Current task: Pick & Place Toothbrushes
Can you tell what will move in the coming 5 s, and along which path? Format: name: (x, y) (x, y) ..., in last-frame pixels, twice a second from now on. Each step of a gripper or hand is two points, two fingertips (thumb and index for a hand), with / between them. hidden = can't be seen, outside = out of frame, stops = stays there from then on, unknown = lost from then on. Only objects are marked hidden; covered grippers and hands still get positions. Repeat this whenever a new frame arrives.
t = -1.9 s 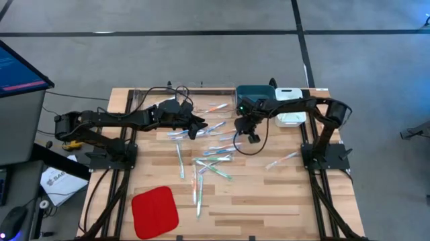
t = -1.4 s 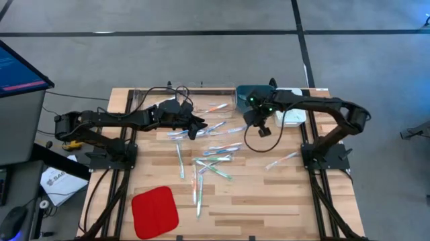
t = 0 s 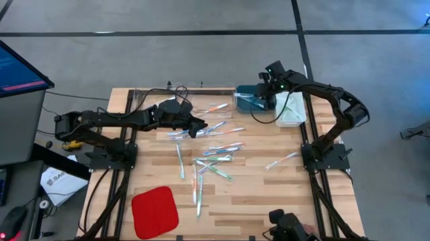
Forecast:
blue wrapped toothbrush: (252, 96) (257, 88) (257, 92) (257, 94) (256, 96) (255, 98) (254, 100) stops
human hand on the right: (300, 232)/(302, 224) (314, 235)/(318, 228) (314, 223)/(316, 215) (311, 221)/(311, 210) (308, 219)/(305, 206) (305, 218)/(301, 203) (302, 219)/(299, 205) (299, 220)/(298, 206) outside outside outside
robot's left gripper: (204, 122)/(207, 125) (205, 122)/(207, 125) (205, 128)/(208, 130) (205, 127)/(208, 129) (205, 129)/(208, 131) (205, 129)/(208, 131) (205, 129)/(208, 131) (205, 129)/(208, 131) (206, 129)/(208, 131) (206, 128)/(208, 131) (206, 134)/(207, 137)
robot's right gripper: (254, 96)/(254, 96) (259, 88)/(259, 88) (262, 91)/(262, 91) (258, 95)/(258, 95) (258, 95)/(258, 95) (257, 96)/(257, 96) (255, 96)/(255, 96) (255, 97)/(254, 93) (258, 85)/(258, 78) (256, 81)/(259, 77) (243, 98)/(245, 96)

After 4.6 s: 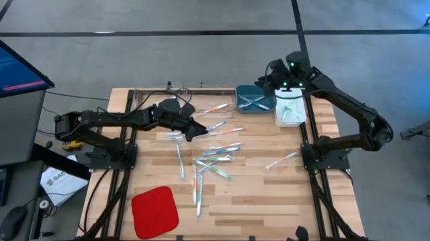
robot's left gripper: (206, 129)/(208, 132) (206, 136)/(206, 139) (205, 139)/(205, 142) stops
robot's right gripper: (254, 83)/(257, 79) (241, 103)/(243, 100) (245, 129)/(247, 124) (241, 146)/(240, 140) (230, 147)/(230, 141) (231, 149)/(230, 143) (228, 147)/(228, 142) (228, 147)/(229, 138) (230, 144)/(230, 136) (234, 148)/(234, 141) (235, 144)/(236, 141)

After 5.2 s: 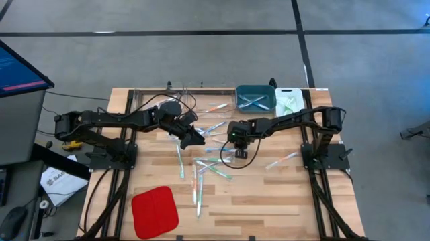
orange wrapped toothbrush: (228, 143) (226, 138) (218, 107) (211, 93) (213, 98) stops
human hand on the right: outside outside outside (239, 236)/(238, 228) (237, 234)/(237, 225) (235, 231)/(234, 222) (233, 228)/(232, 219) (231, 228)/(229, 217) (236, 234)/(234, 225) (243, 240)/(244, 235) outside
robot's left gripper: (204, 140)/(205, 144) (204, 140)/(205, 144) (196, 120)/(196, 124) stops
robot's right gripper: (236, 145)/(236, 144) (233, 141)/(233, 141) (220, 108)/(220, 108) (219, 95)/(219, 95) (220, 102)/(220, 102) (217, 98)/(217, 98) (217, 97)/(217, 95) (216, 99)/(215, 94) (211, 86)/(213, 77) (220, 89)/(223, 81) (224, 124)/(224, 116)

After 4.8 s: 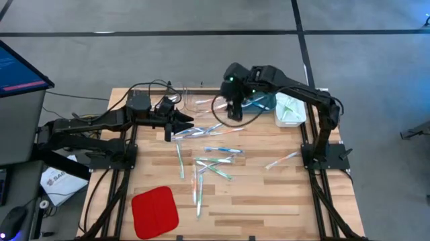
blue wrapped toothbrush: (223, 149) (223, 149) (223, 149) (223, 149) (223, 149) (223, 149) (228, 149) (250, 114) (252, 108) (253, 101) (254, 98)
robot's right gripper: (225, 111)/(226, 103) (223, 139)/(223, 132) (217, 150)/(219, 143) (223, 150)/(224, 142) (224, 154)/(224, 145) (226, 157)/(227, 148) (230, 152)/(230, 151) (250, 119)/(250, 119) (262, 91)/(262, 91) (256, 93)/(256, 93) (255, 101)/(255, 101)

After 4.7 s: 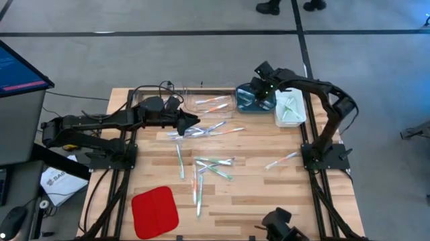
robot's right gripper: (256, 97)/(256, 97) (255, 100)/(255, 99) (254, 101)/(256, 97) (253, 99)/(256, 91) (252, 92)/(254, 88) (251, 91)/(251, 91) (247, 96)/(247, 96) (249, 92)/(249, 92) (244, 96)/(244, 96) (246, 88)/(246, 88) (252, 68)/(252, 68)

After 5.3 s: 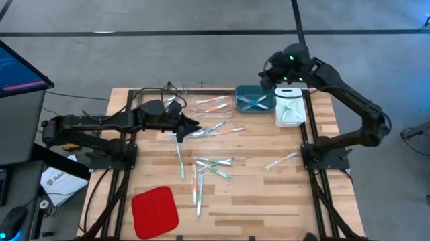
robot's left gripper: (199, 124)/(201, 128) (200, 142)/(200, 147) (193, 152)/(194, 157) (192, 153)/(193, 158) (186, 154)/(188, 159) (181, 137)/(183, 142) (187, 136)/(189, 141) (189, 137)/(190, 143) (189, 133)/(191, 139) (188, 134)/(189, 140) (189, 136)/(190, 142)
robot's right gripper: (259, 74)/(259, 74) (249, 98)/(249, 98) (232, 125)/(233, 124) (219, 138)/(221, 132) (216, 143)/(218, 136) (214, 142)/(216, 136) stops

